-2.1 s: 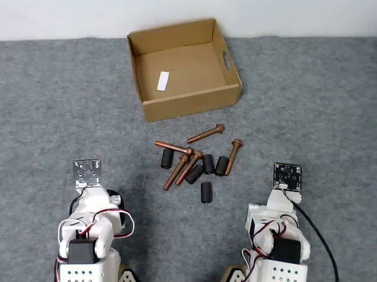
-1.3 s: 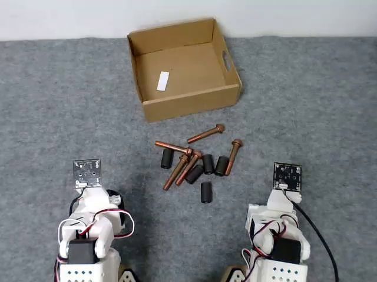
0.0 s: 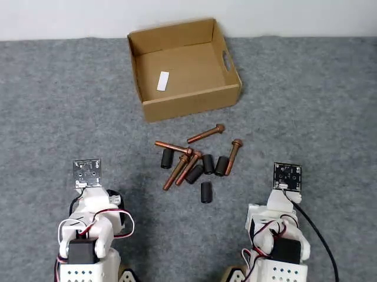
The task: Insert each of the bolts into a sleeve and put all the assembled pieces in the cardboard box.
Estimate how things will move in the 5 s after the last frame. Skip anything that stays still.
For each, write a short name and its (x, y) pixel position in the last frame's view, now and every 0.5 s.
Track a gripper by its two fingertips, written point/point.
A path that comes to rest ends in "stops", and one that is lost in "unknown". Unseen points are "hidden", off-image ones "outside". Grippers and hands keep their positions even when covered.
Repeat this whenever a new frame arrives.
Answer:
right gripper: (262, 214)/(266, 214) (262, 214)/(266, 214) (262, 214)/(266, 214) (251, 192)/(256, 192) (234, 172)/(243, 174) (223, 165)/(236, 168) (216, 161)/(231, 166) (213, 161)/(229, 166) (214, 163)/(229, 167) (218, 165)/(233, 169) (221, 168)/(233, 172)

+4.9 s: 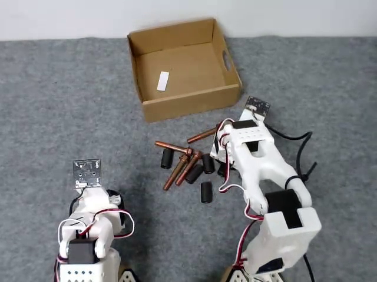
black sleeve: (224, 167) (238, 180) (251, 193) hidden hidden hidden hidden hidden hidden hidden hidden
left gripper: (108, 198)/(112, 199) (108, 198)/(112, 199) (108, 198)/(112, 199) (123, 200)/(127, 201) (139, 202)/(143, 205) (129, 192)/(133, 196) (129, 170)/(134, 174) (161, 158)/(170, 164) (173, 152)/(184, 160) (183, 155)/(195, 163) (186, 157)/(197, 165)
right gripper: (219, 165)/(230, 170) (233, 178)/(244, 183) (247, 190)/(258, 195) (267, 198)/(276, 205) (281, 202)/(288, 211) (280, 203)/(287, 212) (282, 206)/(289, 215) (285, 210)/(292, 220) stops

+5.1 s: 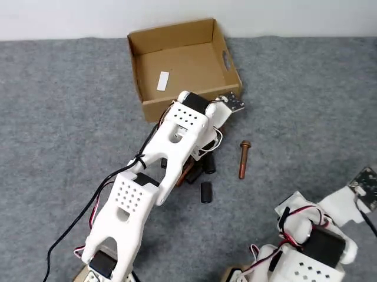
black sleeve: hidden hidden hidden hidden hidden (218, 192) (192, 192) (186, 190) (186, 190) (186, 191) (190, 191)
copper bolt: (189, 168) (191, 167) (190, 166) (188, 167) hidden (165, 165) (165, 166) (173, 171) (175, 175) (183, 190) (192, 196)
left gripper: (186, 157)/(197, 165) (190, 160)/(199, 166) (192, 158)/(198, 163) (183, 161)/(190, 165) (167, 164)/(176, 167) (157, 154)/(168, 156) (152, 155)/(167, 156) (160, 160)/(173, 164) (163, 165)/(177, 168) (171, 179)/(184, 186) (169, 179)/(186, 191)
right gripper: (285, 211)/(292, 220) (285, 211)/(292, 220) (281, 209)/(289, 217) (271, 202)/(281, 207) (248, 195)/(261, 195) (211, 192)/(225, 188) (185, 195)/(198, 187) (179, 193)/(192, 183) (179, 194)/(192, 184) (179, 195)/(192, 185) (183, 194)/(197, 184)

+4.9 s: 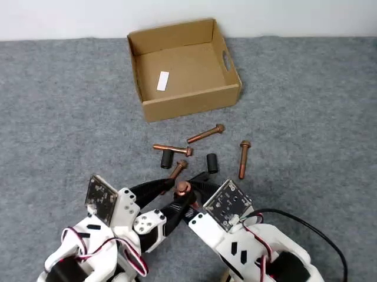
black sleeve: (187, 193) (203, 184) (214, 132) (213, 81) hidden hidden hidden hidden hidden (206, 90) (206, 90)
copper bolt: (189, 198) (205, 186) (215, 134) (213, 83) hidden hidden hidden hidden hidden (206, 90) (206, 90)
left gripper: (174, 182)/(193, 195) (150, 167)/(158, 173) (127, 175)/(134, 178) (118, 178)/(124, 180) (117, 178)/(124, 180) (117, 178)/(124, 180) stops
right gripper: (180, 197)/(193, 186) (195, 185)/(210, 176) (206, 131)/(221, 127) (206, 80)/(220, 79) (200, 68)/(215, 67) (198, 79)/(213, 78) (196, 94)/(212, 92) (197, 118)/(214, 117) (198, 143)/(216, 142) (200, 163)/(217, 162) (202, 157)/(214, 157)

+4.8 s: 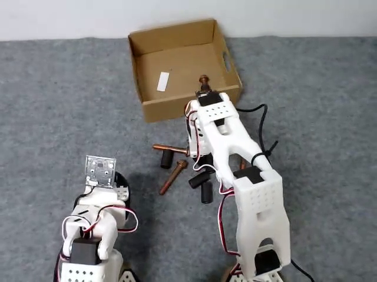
black sleeve: (210, 163) (206, 150) hidden hidden (263, 187) (266, 187) (266, 187) (266, 187) (266, 187) (262, 187) (245, 191)
copper bolt: (174, 177) (174, 177) (174, 177) (174, 177) (174, 177) (174, 177) (174, 177) (174, 177) (177, 172) (174, 169) (164, 168)
left gripper: (115, 177)/(123, 180) (112, 177)/(119, 180) (116, 182)/(123, 184) (120, 183)/(127, 185) (131, 175)/(141, 178) (156, 169)/(169, 174) (169, 164)/(183, 171) (172, 166)/(185, 173) (177, 161)/(187, 167) (174, 157)/(182, 161) (159, 155)/(171, 158)
right gripper: (204, 163)/(216, 162) (200, 149)/(212, 149) (223, 168)/(235, 170) (244, 184)/(256, 188) (254, 186)/(269, 189) (257, 186)/(271, 189) (257, 186)/(272, 189) (257, 186)/(272, 189) (257, 186)/(272, 189) (253, 186)/(268, 189) (236, 191)/(251, 192)

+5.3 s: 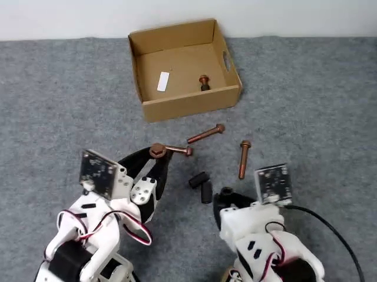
black sleeve: (227, 196) (196, 203) (196, 203) (196, 203) (196, 204) (195, 204) (194, 204) (199, 202) (217, 192) hidden hidden
copper bolt: (160, 165) (173, 166) (186, 175) (190, 178) (192, 183) (193, 193) (194, 203) (201, 206) (217, 184) (211, 138) (205, 92)
left gripper: (153, 151)/(166, 155) (163, 153)/(176, 157) (176, 162)/(188, 167) (180, 165)/(192, 170) (182, 170)/(195, 175) (184, 181)/(196, 186) (184, 191)/(198, 200) (171, 183)/(187, 202) (126, 162)/(132, 165) (123, 170)/(130, 172) (121, 177)/(127, 180)
right gripper: (219, 197)/(234, 195) (188, 206)/(203, 199) (188, 206)/(203, 199) (188, 206)/(203, 199) (188, 207)/(203, 199) (187, 207)/(202, 199) (186, 208)/(201, 199) (191, 205)/(206, 197) (207, 183)/(223, 179) (202, 137)/(217, 135) (198, 92)/(211, 90)

